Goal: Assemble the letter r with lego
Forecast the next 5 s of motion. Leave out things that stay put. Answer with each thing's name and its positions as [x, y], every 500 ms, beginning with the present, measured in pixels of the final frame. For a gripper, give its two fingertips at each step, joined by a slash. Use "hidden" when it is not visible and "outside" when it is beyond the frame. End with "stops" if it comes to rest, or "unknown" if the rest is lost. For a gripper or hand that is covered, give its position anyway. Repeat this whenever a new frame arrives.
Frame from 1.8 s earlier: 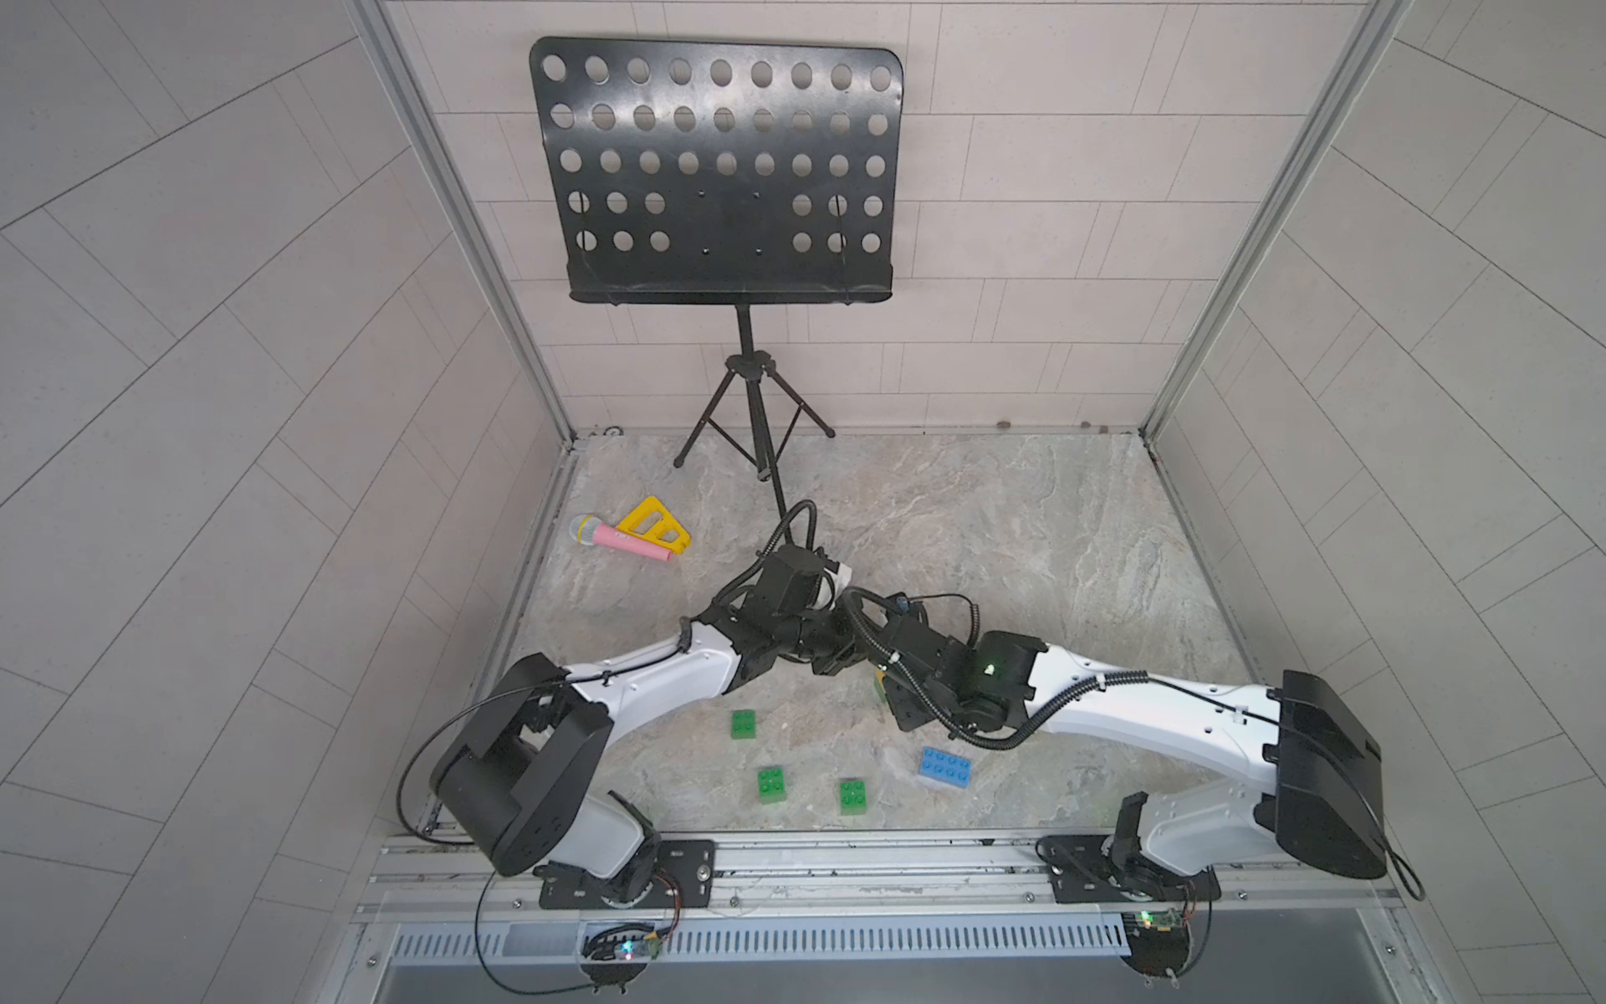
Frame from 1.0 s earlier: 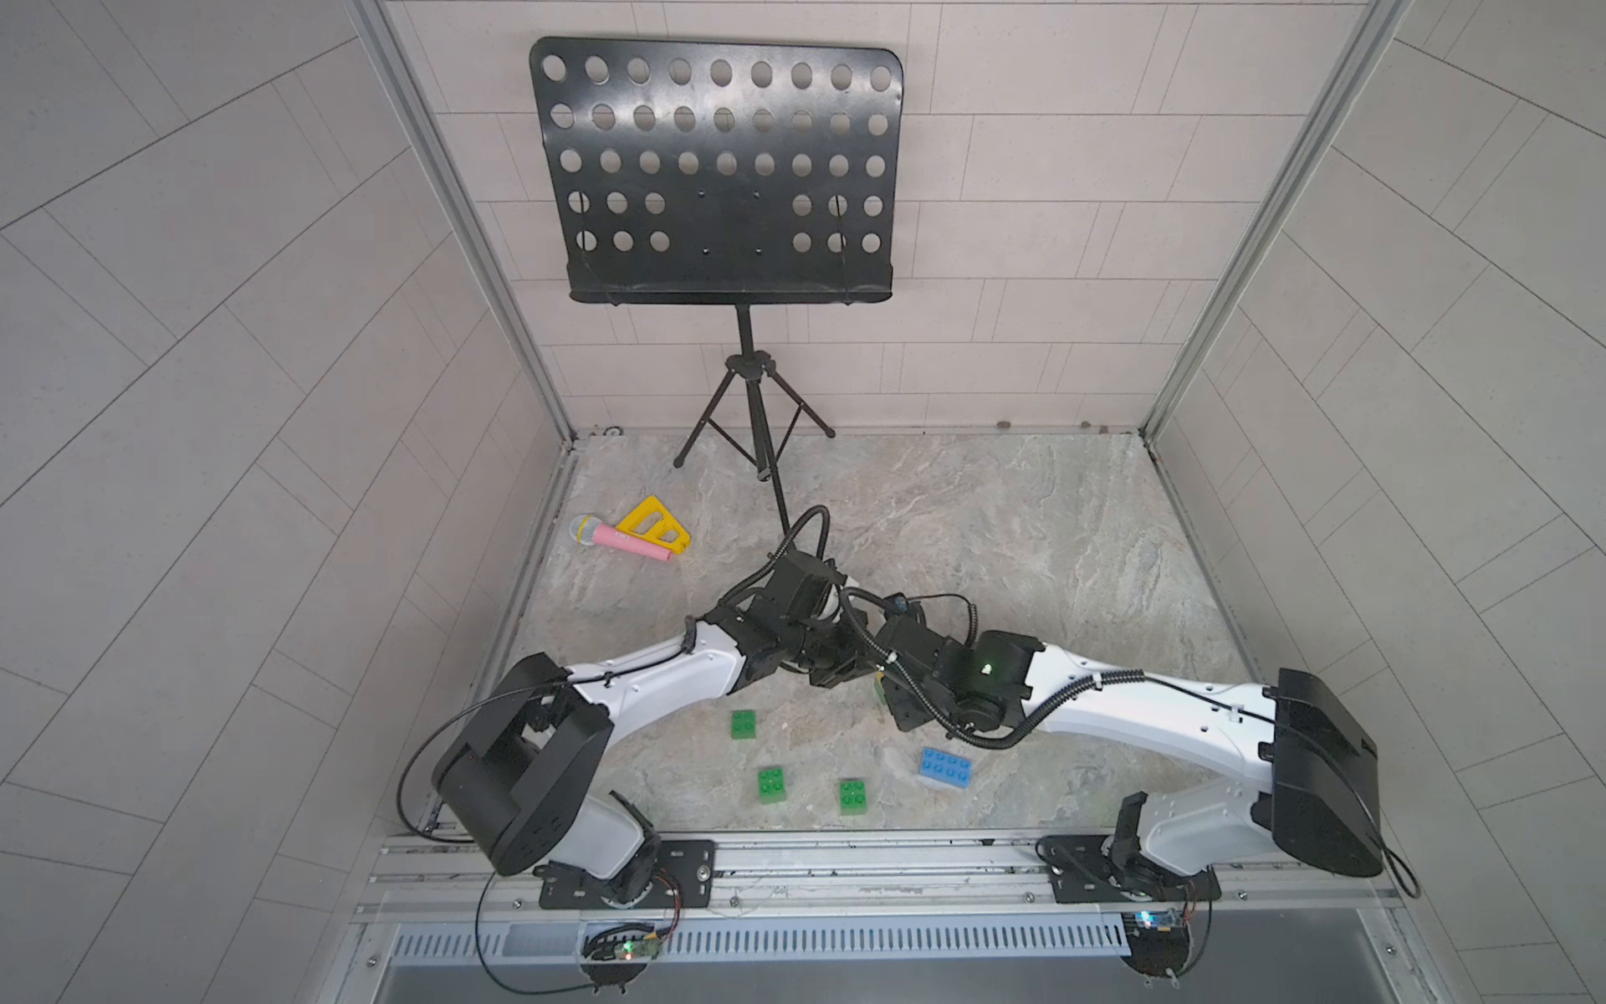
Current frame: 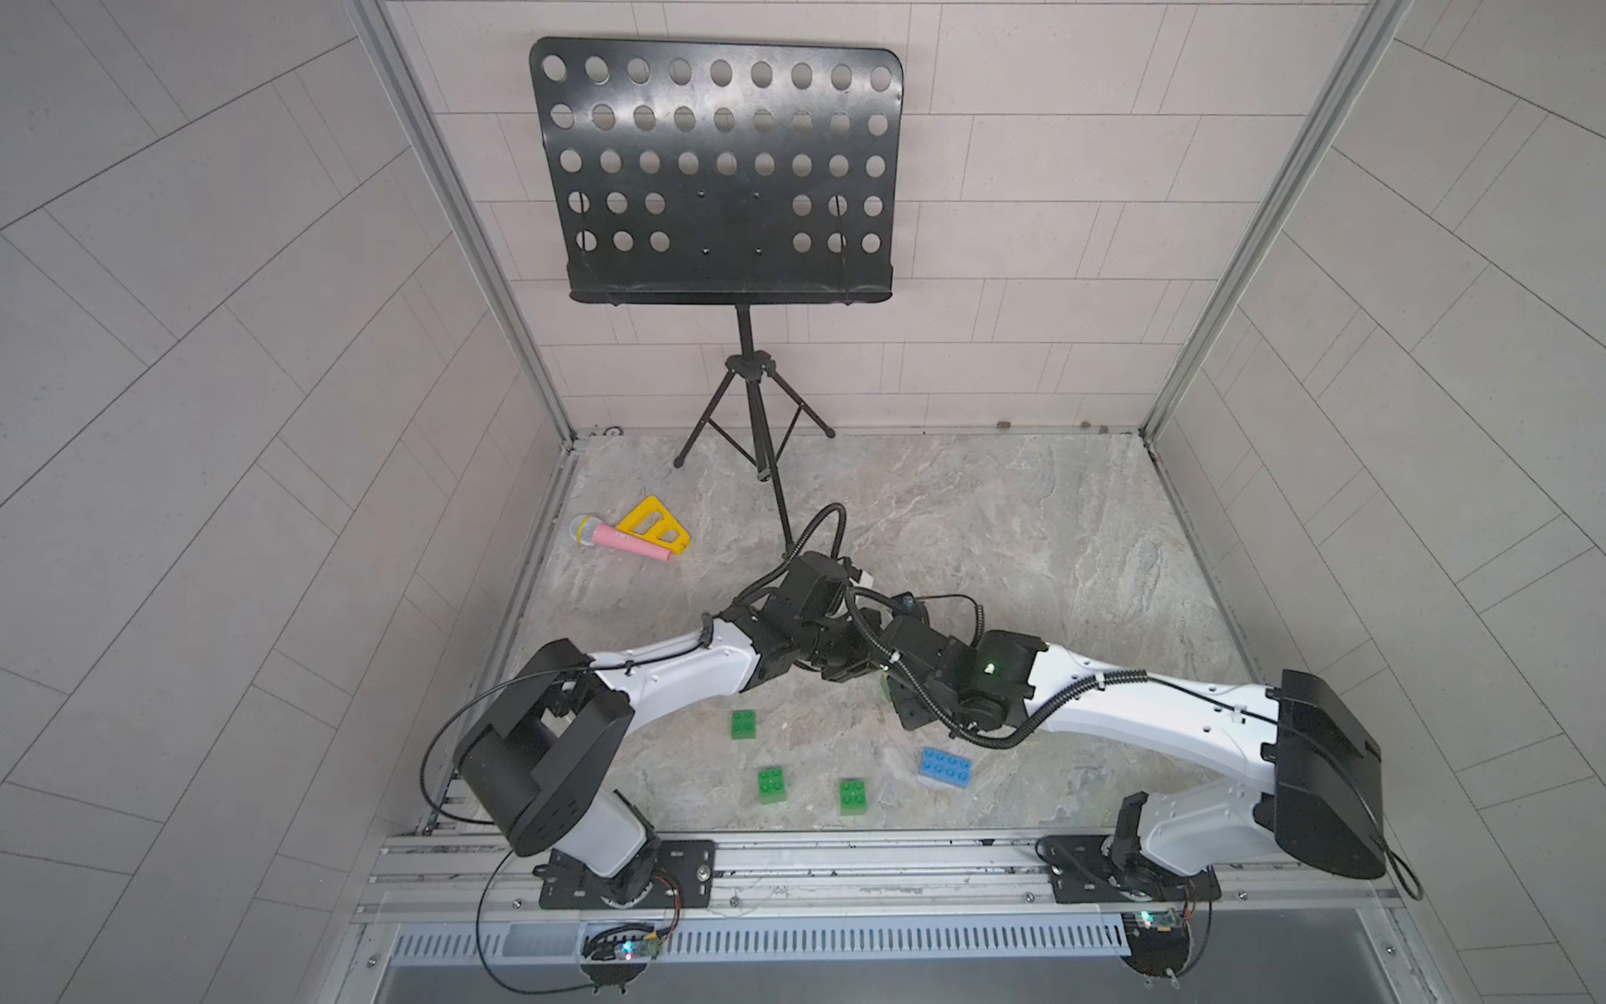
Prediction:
left gripper: [883, 670]/[893, 653] [888, 668]/[897, 650] [893, 665]/[900, 648] [898, 663]/[903, 650] [906, 645]/[908, 633] [821, 627]/[826, 612] [780, 665]/[785, 650] [779, 670]/[784, 655] stops
right gripper: [901, 718]/[928, 708] [907, 710]/[934, 700] [913, 701]/[940, 691] [926, 693]/[954, 683] [928, 693]/[956, 683] [906, 675]/[936, 668] stops

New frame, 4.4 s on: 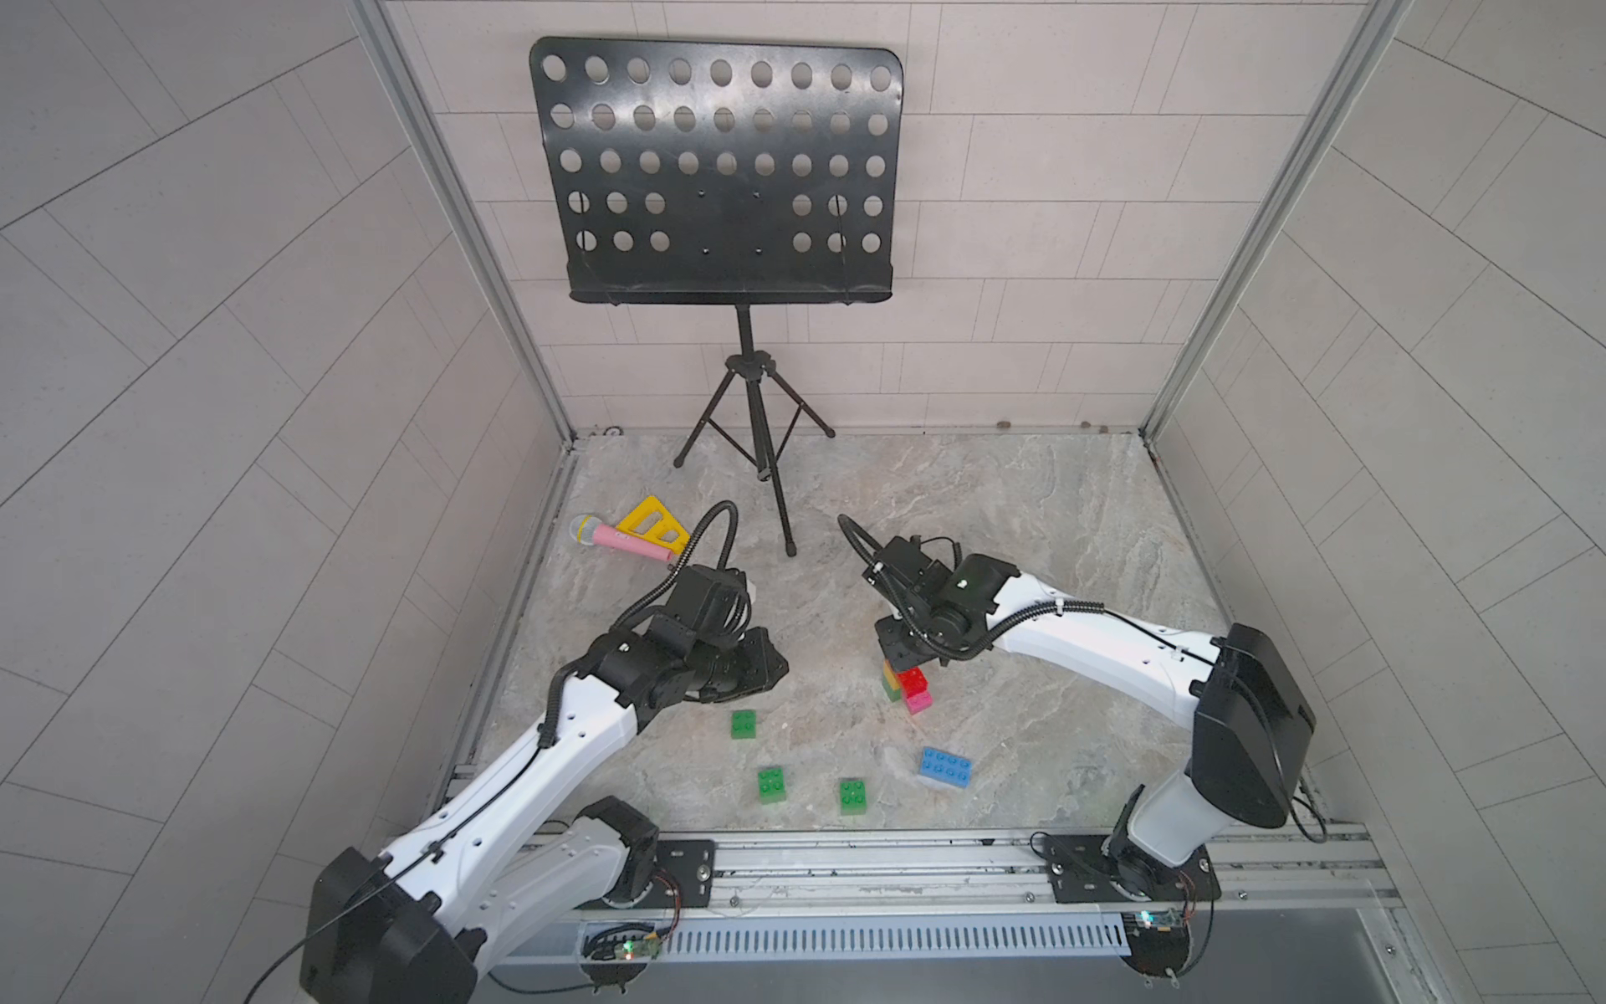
green, yellow, red and pink lego assembly: [906, 680] [912, 691] [918, 701] [934, 723] [934, 723] [936, 723] [939, 718] [923, 688] [876, 630] stops
left gripper: [780, 675]/[785, 660] [779, 678]/[784, 663] [778, 681]/[783, 666] [778, 683]/[783, 668] [778, 683]/[783, 668] [778, 683]/[783, 668] [778, 685]/[783, 670] [778, 685]/[783, 670] [773, 688]/[778, 670] [758, 698]/[760, 675] [753, 705]/[755, 678]
right gripper: [891, 668]/[921, 660] [897, 671]/[927, 662] [903, 674]/[933, 664] [908, 680]/[938, 672] [927, 735]/[960, 725] [921, 733]/[954, 720] [928, 718]/[949, 700] [913, 680]/[934, 663] [881, 615]/[898, 597] [928, 620]/[931, 600] [881, 761]/[891, 735]

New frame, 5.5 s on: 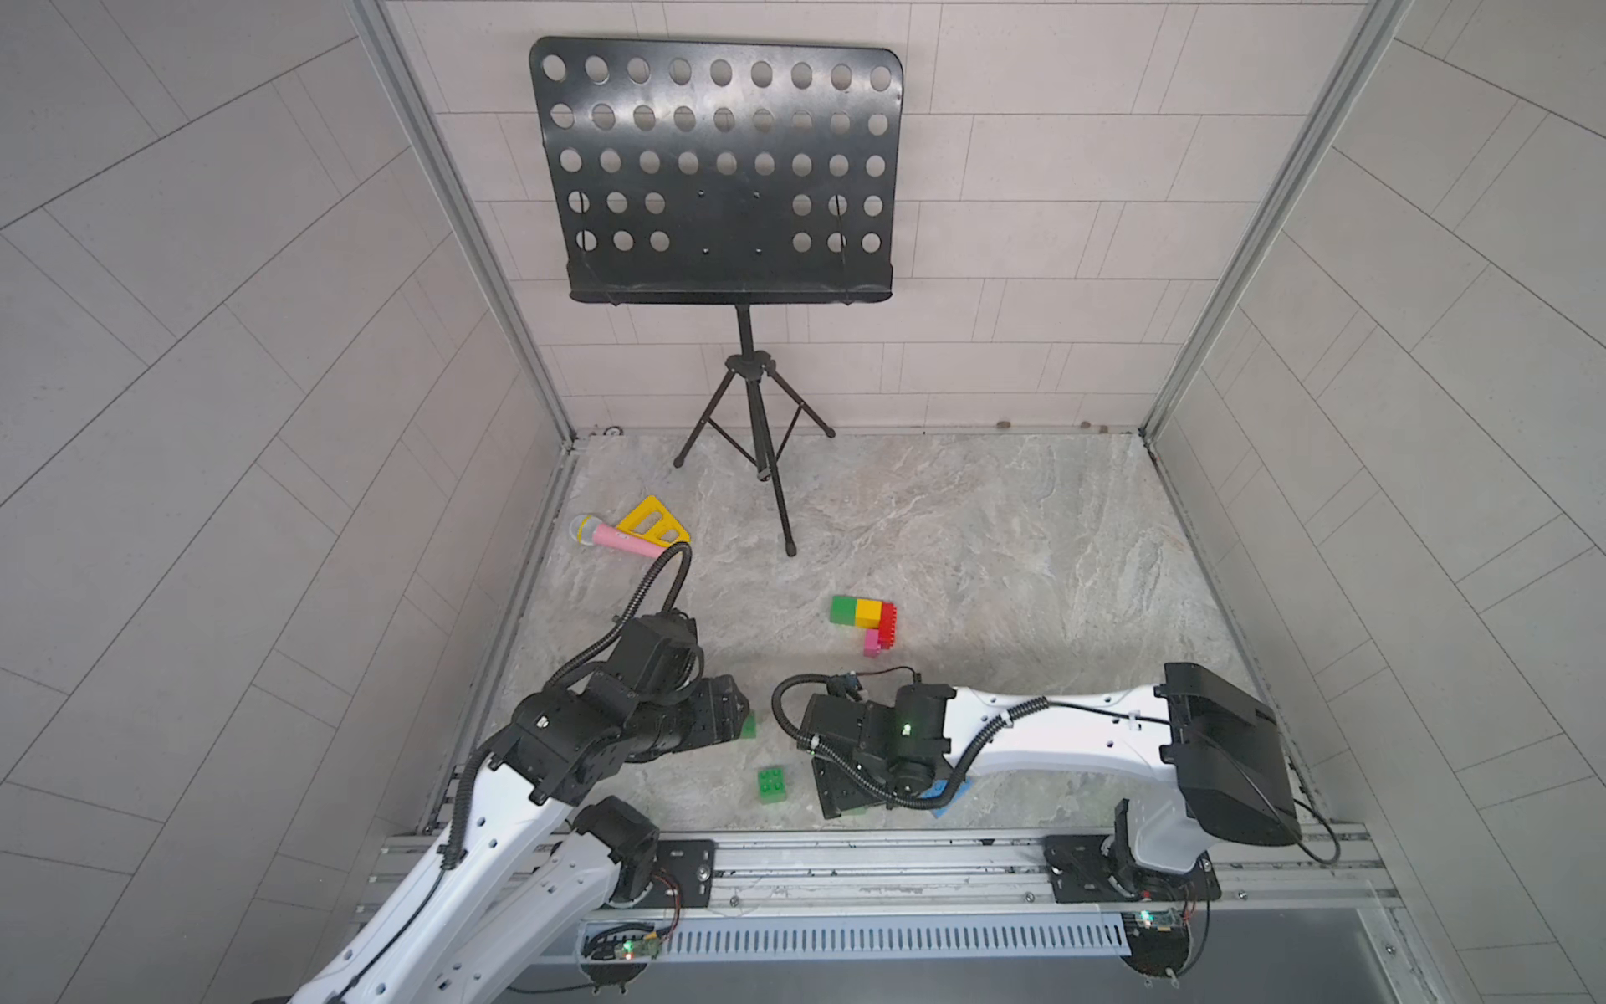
left gripper: [745, 730]/[745, 703] [730, 745]/[733, 715] [729, 746]/[732, 716] [726, 748]/[728, 718] [709, 760]/[711, 730] [701, 735]/[697, 705] [675, 695]/[663, 663] [710, 766]/[729, 742] [756, 778]/[781, 760] [755, 786]/[795, 776] [755, 791]/[790, 781]
right gripper: [828, 806]/[871, 801] [834, 805]/[868, 800] [830, 794]/[860, 787] [810, 758]/[838, 746] [812, 697]/[839, 712] [801, 733]/[831, 743] [790, 738]/[821, 748] [850, 722]/[876, 713] [884, 729]/[909, 717] [903, 735]/[928, 723] [941, 743]/[966, 730]

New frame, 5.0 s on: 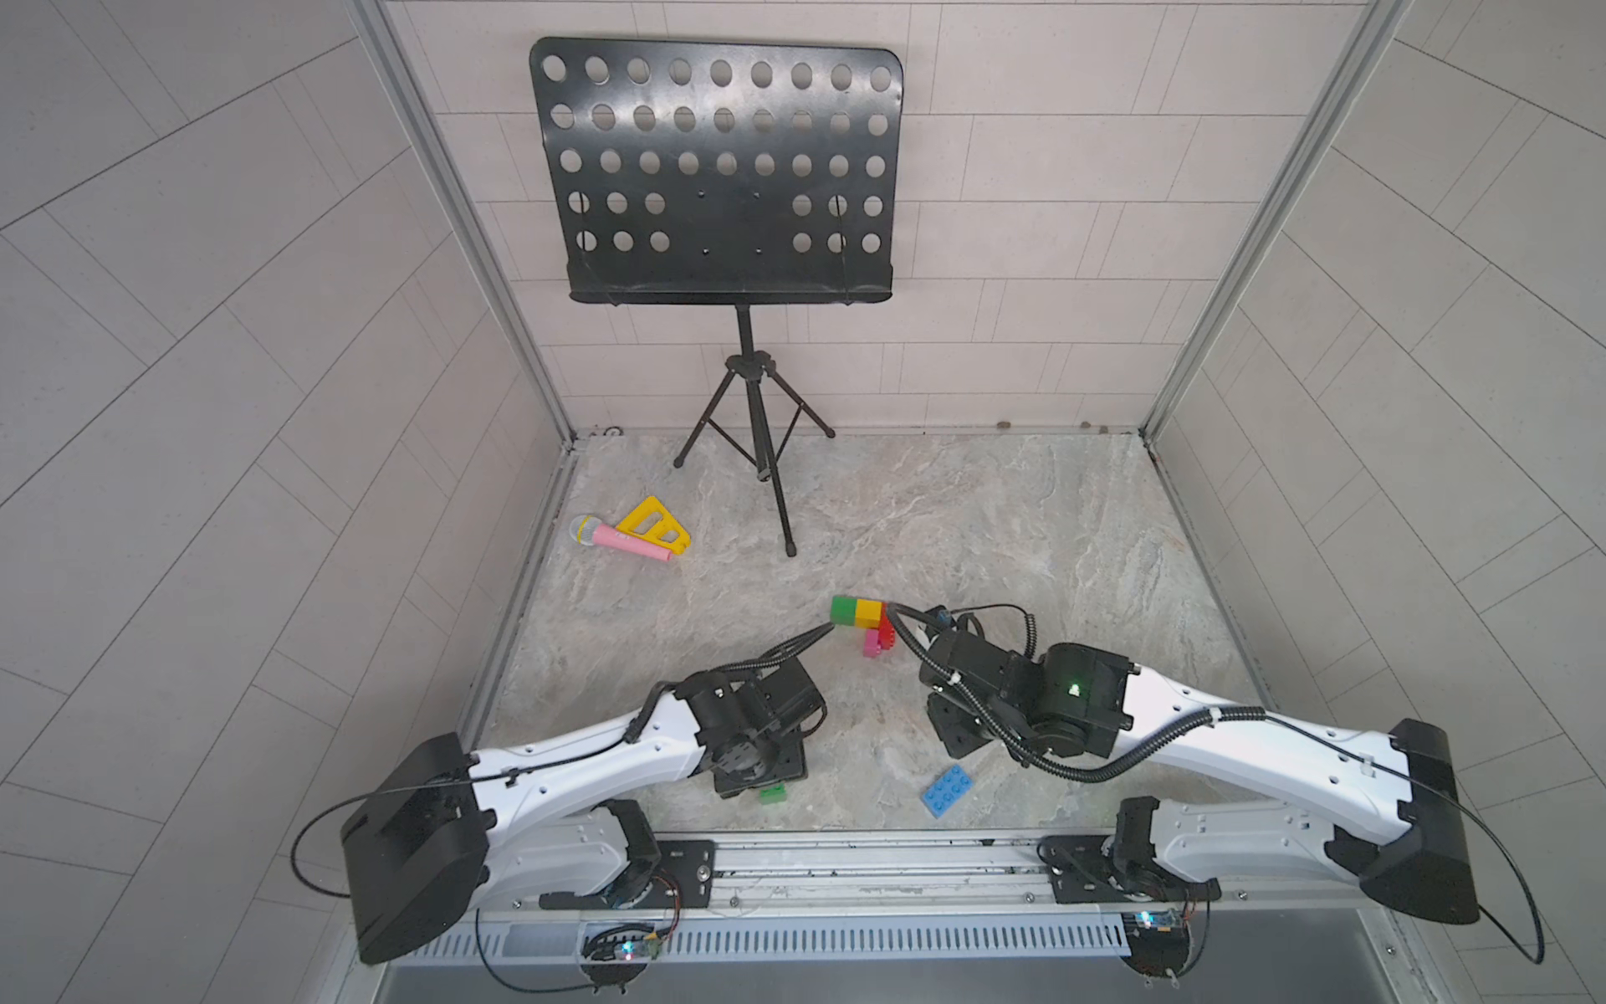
small green lego brick: hidden hidden hidden [986, 705] [975, 700] [934, 680] hidden hidden hidden hidden hidden
small green lego brick: [770, 788] [775, 788] [792, 778] [835, 743] stops
left gripper: [755, 791]/[790, 781] [758, 788]/[793, 783] [774, 778]/[809, 776] [817, 740]/[853, 742] [802, 703]/[844, 701] [733, 693]/[741, 667] [693, 744]/[697, 698] [686, 760]/[695, 710] stops
right gripper: [941, 743]/[966, 730] [951, 738]/[976, 725] [962, 733]/[986, 719] [977, 720]/[995, 698] [967, 712]/[985, 689] [906, 695]/[929, 681] [843, 713]/[873, 723] [822, 727]/[852, 737] stops

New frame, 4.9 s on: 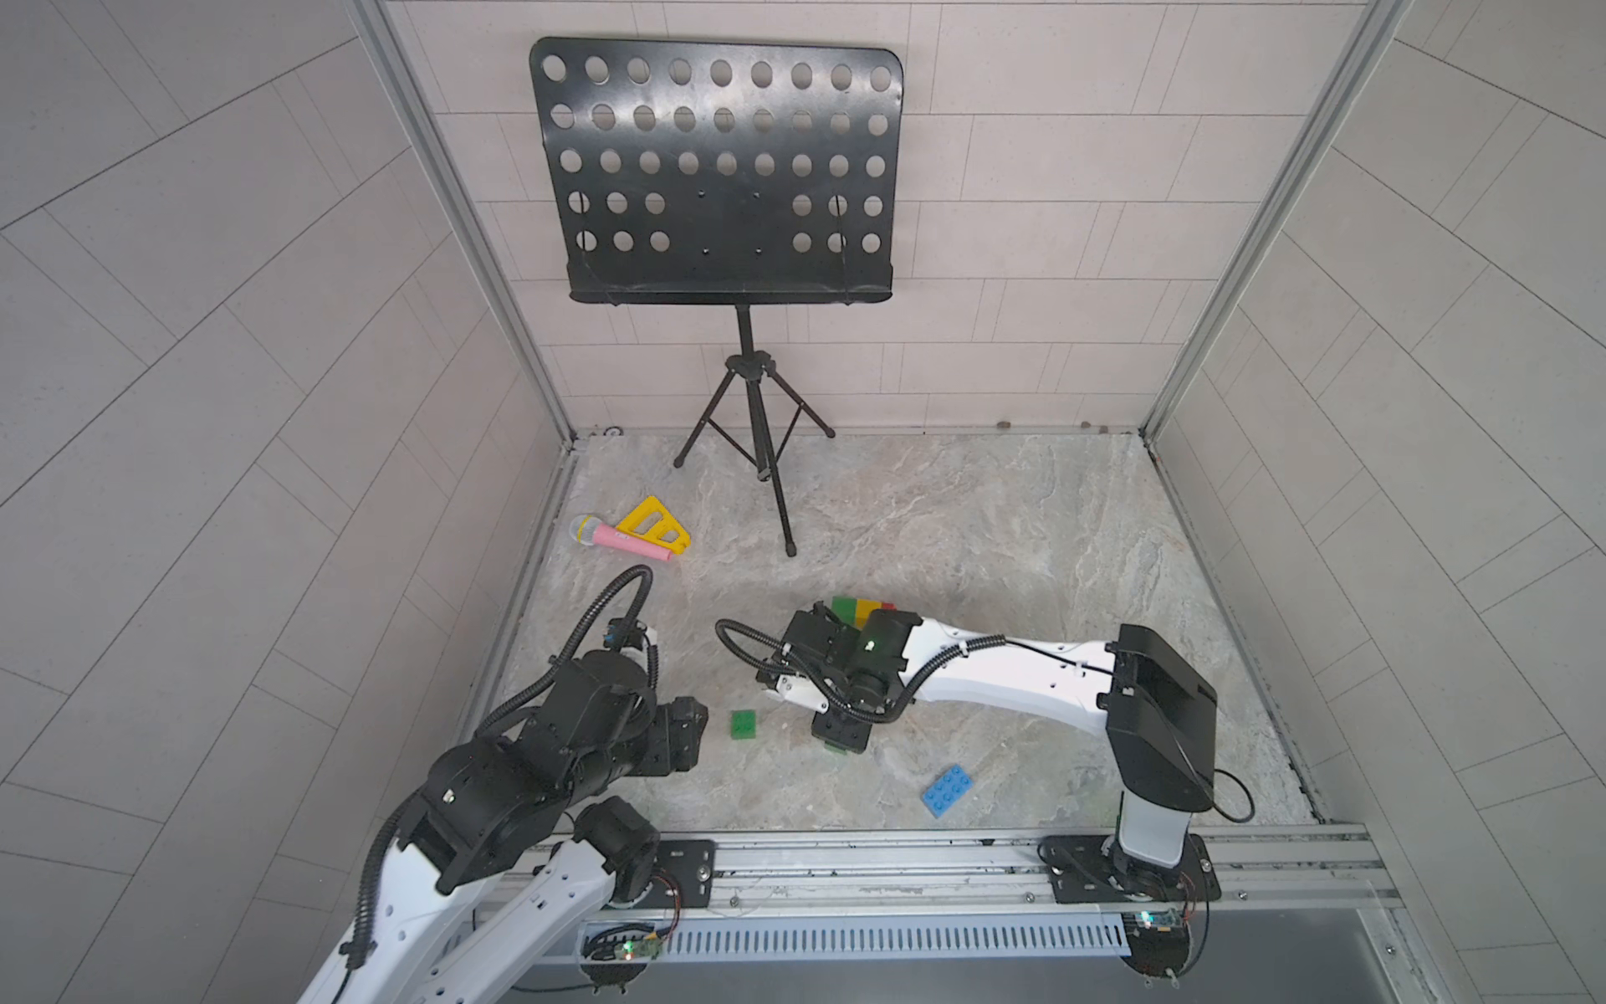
long blue lego brick: [946, 788] [946, 788] [946, 788] [946, 788] [946, 788] [934, 786] [927, 784] [926, 783] [923, 769] [885, 719] [813, 652]
right gripper: [821, 730]/[851, 740] [822, 734]/[858, 748] [864, 727]/[888, 724] [932, 712]/[933, 681] [945, 755]/[963, 761] [916, 772]/[951, 781] [898, 759]/[938, 761] [902, 777]/[940, 773] [904, 781]/[939, 774] [868, 732]/[901, 725] [797, 660]/[830, 655]

